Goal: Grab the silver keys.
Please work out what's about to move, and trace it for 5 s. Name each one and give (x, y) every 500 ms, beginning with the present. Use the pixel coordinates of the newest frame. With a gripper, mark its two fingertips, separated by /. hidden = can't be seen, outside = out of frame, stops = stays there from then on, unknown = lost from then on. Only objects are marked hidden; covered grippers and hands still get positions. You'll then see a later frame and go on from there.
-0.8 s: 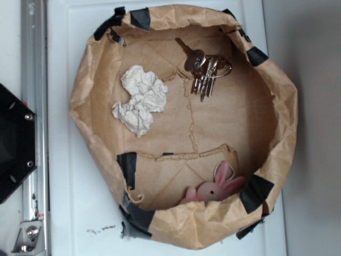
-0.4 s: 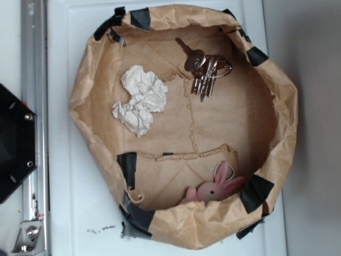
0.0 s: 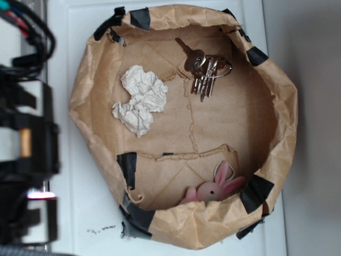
black robot gripper: (43, 118)/(44, 196) (110, 91)/(124, 155) (155, 76)/(175, 125) (156, 78)/(177, 125) (157, 78)/(177, 125) (185, 77)/(198, 123) (202, 78)/(210, 122) (197, 63)/(205, 107) (198, 53)/(207, 95) (209, 49)/(218, 88) (213, 57)/(220, 80)

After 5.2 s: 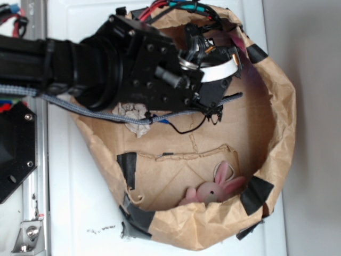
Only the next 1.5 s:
black robot gripper: (214, 61)/(218, 77) (209, 66)/(211, 73) (182, 67)/(184, 75) (189, 77)/(191, 86)

